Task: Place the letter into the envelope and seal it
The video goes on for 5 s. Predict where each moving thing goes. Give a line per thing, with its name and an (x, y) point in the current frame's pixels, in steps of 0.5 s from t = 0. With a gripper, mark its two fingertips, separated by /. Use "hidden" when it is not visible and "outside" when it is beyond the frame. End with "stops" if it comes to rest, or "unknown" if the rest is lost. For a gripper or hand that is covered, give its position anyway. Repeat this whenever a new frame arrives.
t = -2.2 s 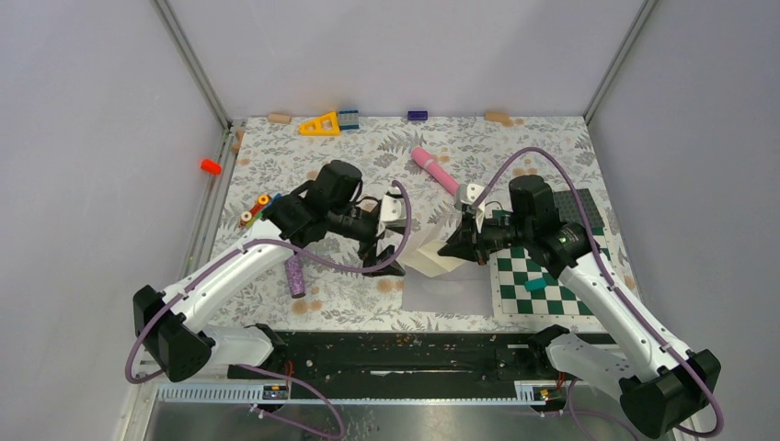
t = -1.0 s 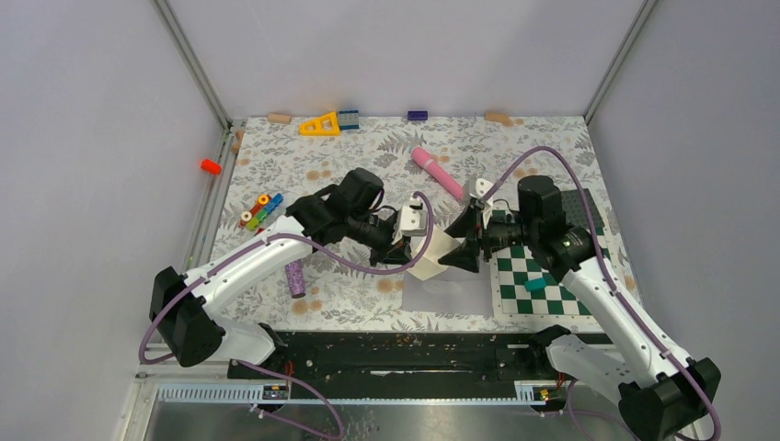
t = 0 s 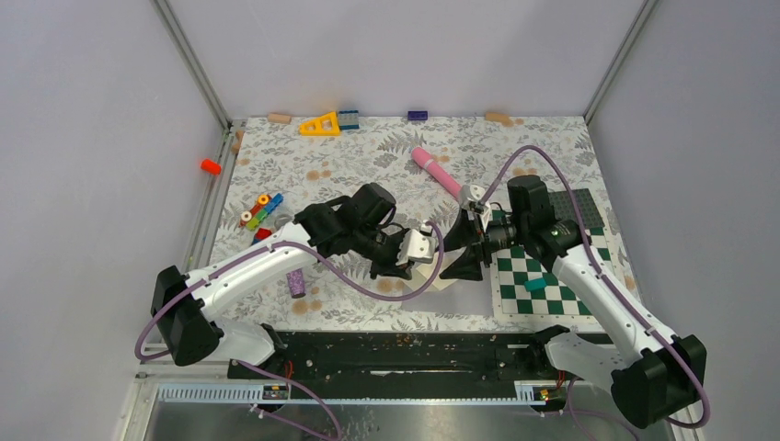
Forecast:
cream paper letter: (433, 272) (436, 270) (440, 269) (441, 268) (441, 268) (441, 268) (442, 265) (443, 264) (445, 263) (445, 263) (436, 255)
robot's left gripper: (412, 278)/(412, 279) (413, 269)/(413, 274) (419, 253)/(415, 283) (423, 263)/(423, 268) (424, 261)/(423, 269) (421, 261)/(421, 262) (418, 257)/(418, 261) (414, 259)/(414, 261) (410, 259)/(410, 259) (410, 243)/(407, 271) (415, 247)/(409, 278)
robot's right gripper: (439, 275)/(435, 252) (437, 265)/(437, 265) (439, 263)/(439, 263) (438, 263)/(438, 263) (439, 263)/(439, 263) (440, 262)/(440, 262) (443, 260)/(443, 260) (444, 259)/(444, 259) (446, 258)/(446, 258) (448, 259)/(448, 259) (441, 250)/(441, 250)

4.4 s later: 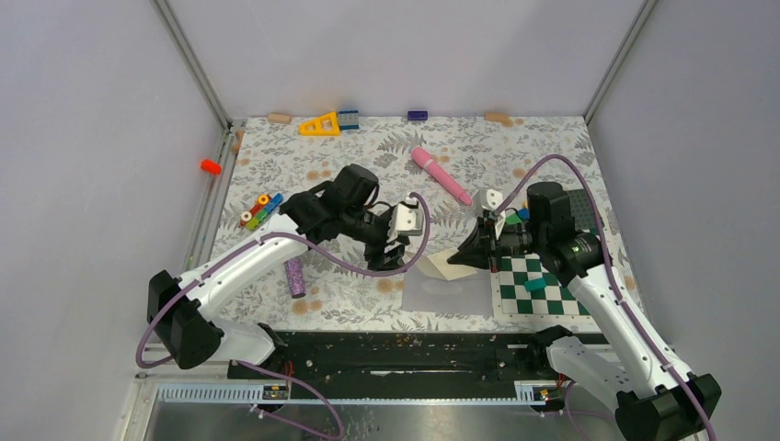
cream paper letter: (446, 264) (437, 256) (433, 249) (433, 245) (428, 258) (422, 275) stops
robot's left gripper: (410, 245)/(407, 269) (414, 245)/(408, 277) (412, 252)/(410, 266) (414, 251)/(414, 251) (407, 265)/(407, 265) (407, 274)/(407, 275) stops
robot's right gripper: (448, 259)/(448, 259) (442, 251)/(442, 251) (443, 233)/(443, 233) (443, 235)/(443, 235) (447, 256)/(450, 225) (437, 277)/(435, 248) (431, 276)/(429, 254) (427, 265)/(426, 260) (428, 273)/(427, 258) (432, 272)/(431, 260) (438, 271)/(437, 254)

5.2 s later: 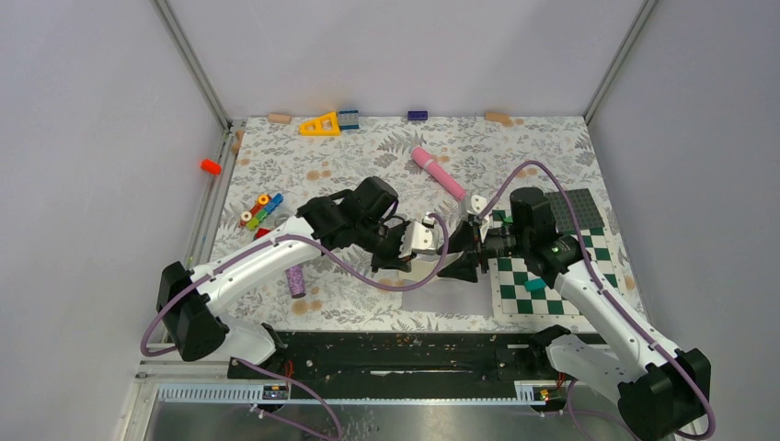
cream paper letter: (422, 270) (428, 270) (429, 269) (428, 269) (427, 268) (424, 262) (429, 263) (430, 252) (432, 240) (433, 228) (428, 236)
robot's left gripper: (411, 270)/(411, 271) (412, 270)/(411, 271) (412, 270)/(412, 271) (412, 269)/(412, 270) (411, 269)/(411, 270) (408, 262)/(408, 262) (408, 266)/(408, 266) (407, 268)/(407, 268) (410, 260)/(410, 260) (414, 235)/(414, 236) (418, 239)/(418, 239)
robot's right gripper: (437, 273)/(437, 252) (435, 262)/(435, 257) (441, 258)/(441, 258) (445, 257)/(445, 252) (446, 266)/(447, 238) (450, 251)/(458, 221) (446, 261)/(447, 239) (446, 255)/(446, 255) (448, 250)/(458, 213) (448, 245)/(460, 209) (440, 251)/(449, 217)

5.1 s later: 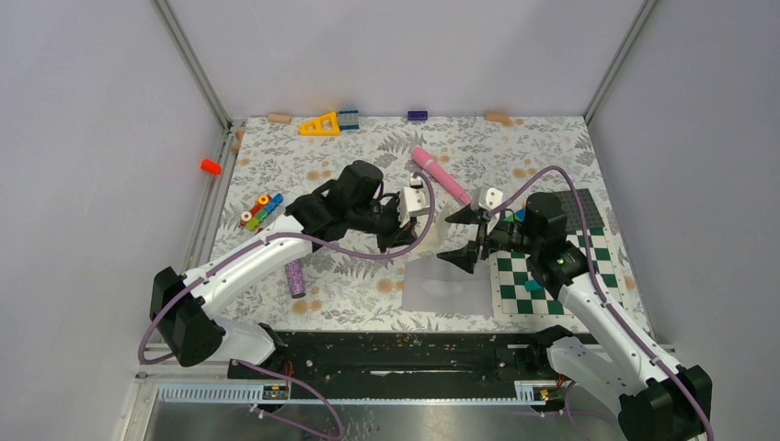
cream paper letter: (427, 239) (424, 242) (425, 245) (425, 247) (425, 247) (425, 253) (425, 259) (425, 261) (426, 265) stops
robot's left gripper: (420, 242)/(420, 242) (422, 248)/(422, 249) (423, 253)/(423, 253) (423, 252)/(423, 253) (419, 236)/(421, 260) (400, 213)/(406, 251) (419, 238)/(421, 263) (420, 254)/(420, 254) (424, 259)/(424, 260) (424, 259)/(424, 260) (424, 245)/(423, 275)
robot's right gripper: (437, 253)/(445, 220) (432, 256)/(438, 226) (431, 255)/(435, 231) (432, 247)/(432, 243) (433, 245)/(433, 245) (433, 257)/(433, 257) (432, 260)/(432, 260) (431, 272)/(432, 248) (430, 251)/(431, 239) (431, 255)/(431, 250) (431, 252)/(431, 252)

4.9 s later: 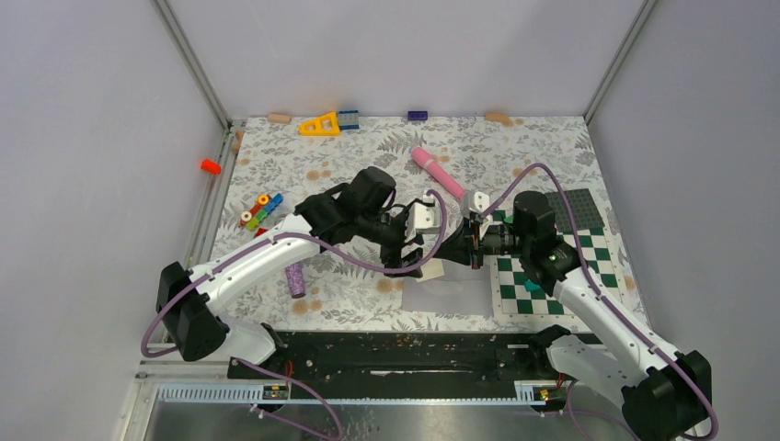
robot's left gripper: (424, 245)/(423, 275) (424, 260)/(424, 261) (423, 258)/(423, 258) (421, 255)/(421, 255) (419, 252)/(419, 252) (418, 250)/(418, 251) (419, 239)/(419, 267) (421, 248)/(421, 265) (424, 260)/(424, 260) (423, 258)/(423, 258) (420, 253)/(420, 254)

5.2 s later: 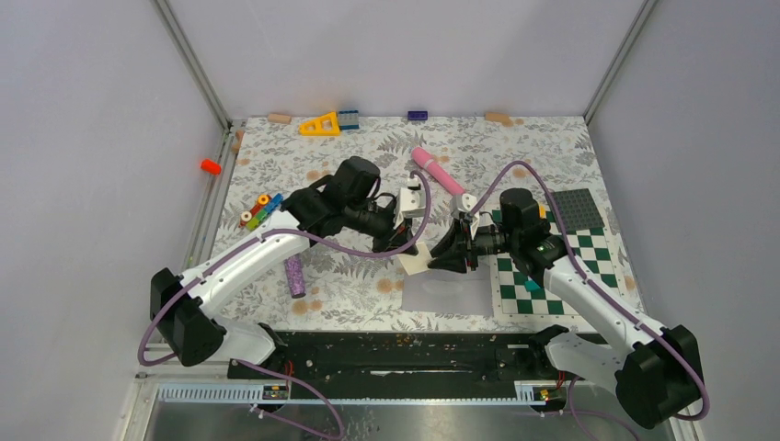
cream paper letter: (414, 258) (413, 256) (412, 254) (411, 253) (411, 252) (413, 253) (418, 256) (428, 247) (452, 228) (479, 226) (506, 223)
robot's left gripper: (419, 252)/(419, 252) (417, 250)/(417, 250) (415, 247)/(415, 247) (414, 246)/(414, 246) (413, 245)/(413, 245) (415, 243)/(415, 244) (422, 250)/(422, 250) (418, 229)/(419, 260) (380, 191)/(390, 226) (360, 199)/(375, 229) (359, 202)/(374, 230)
robot's right gripper: (427, 264)/(427, 257) (427, 262)/(427, 259) (426, 265)/(426, 258) (427, 266)/(427, 261) (428, 273)/(427, 257) (428, 273)/(429, 243) (423, 255)/(423, 249) (426, 253)/(426, 253) (462, 217)/(462, 217) (512, 211)/(512, 211) (526, 218)/(526, 218)

